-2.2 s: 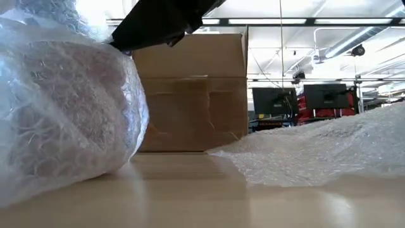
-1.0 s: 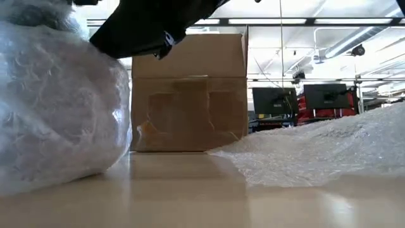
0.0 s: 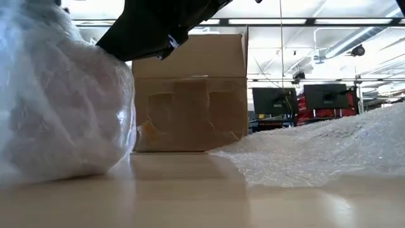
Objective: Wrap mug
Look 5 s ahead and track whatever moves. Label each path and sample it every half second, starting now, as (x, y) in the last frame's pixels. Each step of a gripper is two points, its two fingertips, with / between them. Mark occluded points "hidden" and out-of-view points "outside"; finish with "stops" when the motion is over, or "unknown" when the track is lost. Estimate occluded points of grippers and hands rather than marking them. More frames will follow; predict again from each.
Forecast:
left gripper: (60, 22)/(41, 16) (61, 23)/(40, 18) (62, 24)/(39, 20) (63, 25)/(38, 22) (42, 22)/(23, 21) (20, 19)/(9, 20) (9, 17)/(0, 18) outside outside (8, 13)/(0, 10) (21, 13)/(11, 11)
right gripper: (92, 48)/(104, 56) (94, 48)/(106, 56) (96, 48)/(108, 56) (98, 48)/(110, 56) (101, 48)/(113, 56) (104, 49)/(116, 56) stops

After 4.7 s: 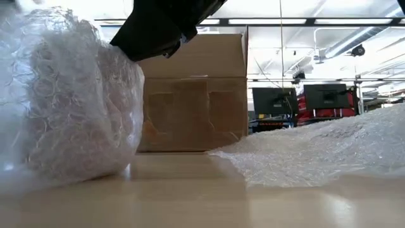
reddish-brown mug: (77, 113) (77, 113) (84, 111) (90, 110) (96, 110) stops
clear bubble wrap sheet: (65, 98) (65, 97) (67, 99) (72, 101) (78, 99) stops
left gripper: (8, 13)/(0, 10) (30, 13)/(19, 13) (60, 20)/(48, 20) (85, 28)/(73, 28) (89, 34)/(77, 34) (79, 33)/(66, 32) (87, 37)/(72, 39) (92, 32)/(79, 33) outside outside (70, 16)/(54, 16)
right gripper: (106, 49)/(118, 56) (107, 49)/(118, 56) (114, 45)/(125, 53) (114, 34)/(125, 42) (97, 9)/(110, 13) (109, 27)/(124, 37) (116, 37)/(129, 47) stops

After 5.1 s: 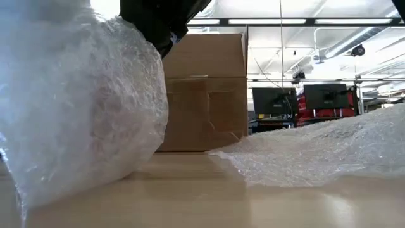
reddish-brown mug: (95, 110) (98, 110) (100, 110) (101, 110) (101, 110) (108, 108) (108, 108) (109, 108) (112, 107) stops
clear bubble wrap sheet: (76, 99) (80, 96) (84, 95) (88, 97) (91, 98) (92, 98) (92, 98) (95, 97) (105, 99) (113, 100) (116, 101)
left gripper: (70, 16)/(54, 16) (104, 30)/(89, 28) (111, 32)/(95, 28) (109, 35)/(95, 32) (108, 37)/(95, 35) (101, 32)/(89, 30) (95, 28)/(82, 28) (95, 30)/(82, 30) (94, 31)/(82, 31) (89, 31)/(77, 31) (80, 20)/(68, 21)
right gripper: (115, 39)/(128, 49) (133, 22)/(146, 30) (120, 0)/(147, 11) (112, 22)/(131, 31) (106, 35)/(121, 43) (121, 27)/(138, 34) (124, 18)/(139, 27) (117, 15)/(131, 27) (118, 15)/(132, 28) (124, 18)/(138, 30) (129, 16)/(144, 26)

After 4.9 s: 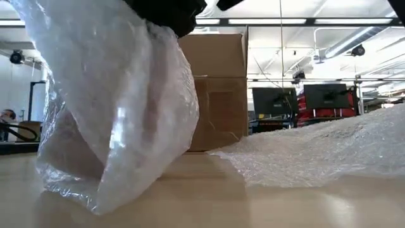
reddish-brown mug: (113, 106) (108, 104) (106, 104) (109, 105) (113, 105) (116, 105) (121, 106) (126, 107) (131, 107) stops
clear bubble wrap sheet: (113, 100) (130, 103) (129, 99) (137, 97) (145, 95) (155, 94) (171, 95) (187, 96) (200, 96) (201, 96) (187, 96)
left gripper: (79, 16)/(66, 16) (85, 37)/(73, 41) (82, 35)/(71, 39) (86, 36)/(74, 41) (89, 37)/(77, 43) (93, 38)/(80, 46) (97, 39)/(82, 52) (101, 39)/(84, 58) (104, 40)/(85, 64) stops
right gripper: (125, 16)/(140, 27) (142, 18)/(158, 23) (149, 19)/(166, 22) (155, 21)/(172, 23) (161, 24)/(178, 25) (166, 25)/(182, 26) (164, 24)/(180, 26) (163, 23)/(178, 25) (161, 20)/(176, 22) (158, 13)/(174, 14) (158, 28)/(174, 29)

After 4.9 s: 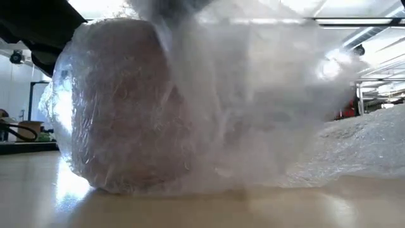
reddish-brown mug: (133, 107) (137, 106) (139, 106) (141, 106) (149, 106) (160, 105) (165, 109) (167, 111) (166, 112) (163, 113) (153, 112)
clear bubble wrap sheet: (193, 96) (165, 95) (166, 97) (168, 95) (174, 94) (181, 96) (185, 96) (184, 101) (185, 103) (185, 102) (170, 107)
left gripper: (103, 41)/(84, 65) (103, 41)/(85, 67) (118, 36)/(92, 62) (130, 35)/(100, 57) (128, 36)/(102, 51) (130, 32)/(104, 40) (131, 40)/(109, 43) (138, 25)/(117, 24) (142, 30)/(125, 31) (142, 55)/(130, 60) (144, 57)/(133, 61)
right gripper: (158, 25)/(174, 27) (158, 38)/(176, 39) (160, 42)/(177, 43) (153, 28)/(171, 28) (158, 22)/(177, 22) (177, 41)/(197, 38) (157, 35)/(175, 34) (155, 48)/(171, 48) (162, 49)/(174, 51) (162, 41)/(172, 44) (159, 66)/(173, 69)

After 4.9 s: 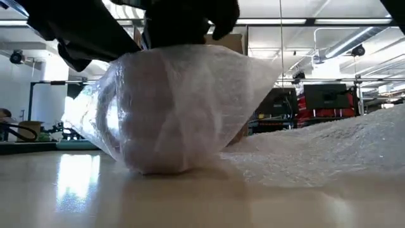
reddish-brown mug: (154, 112) (145, 113) (136, 114) (129, 114) stops
clear bubble wrap sheet: (172, 106) (160, 109) (148, 109) (141, 106) (136, 110) (135, 111) (133, 111) (133, 110) (137, 110) stops
right gripper: (158, 67)/(174, 67) (160, 63)/(171, 78) (161, 55)/(169, 78) (160, 42)/(172, 45) (155, 73)/(170, 75) (154, 72)/(168, 75) (152, 68)/(164, 73) (149, 60)/(157, 63) (153, 73)/(169, 75) (149, 65)/(161, 67) (146, 59)/(155, 61)

